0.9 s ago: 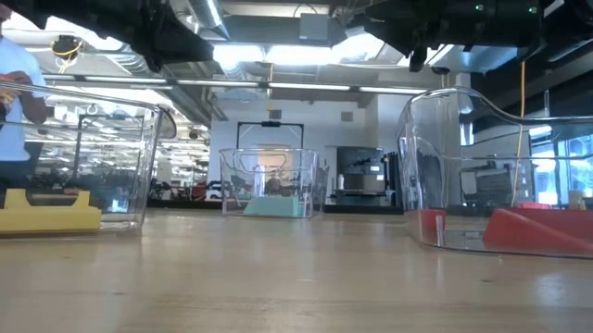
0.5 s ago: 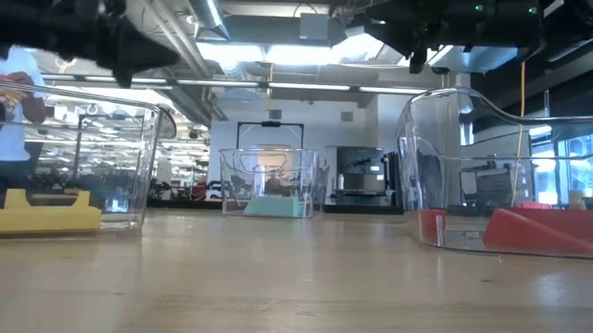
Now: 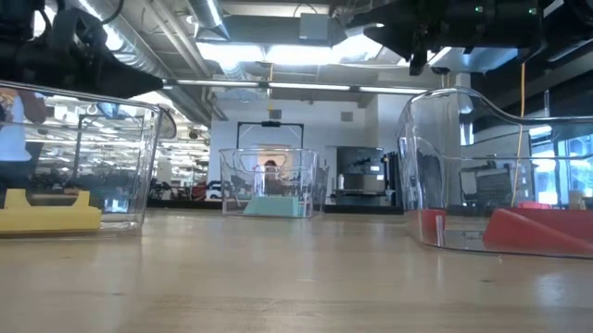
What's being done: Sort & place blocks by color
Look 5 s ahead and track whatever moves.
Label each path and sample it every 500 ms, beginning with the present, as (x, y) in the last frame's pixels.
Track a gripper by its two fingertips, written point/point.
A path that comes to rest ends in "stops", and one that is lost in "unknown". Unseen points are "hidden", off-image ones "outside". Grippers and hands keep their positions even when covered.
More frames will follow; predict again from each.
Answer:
robot's right gripper: (364, 15)/(363, 30) (363, 20)/(362, 35) (365, 16)/(364, 32) (409, 58)/(409, 58) (433, 72)/(433, 72) (453, 80)/(453, 80) (454, 91)/(454, 91) stops

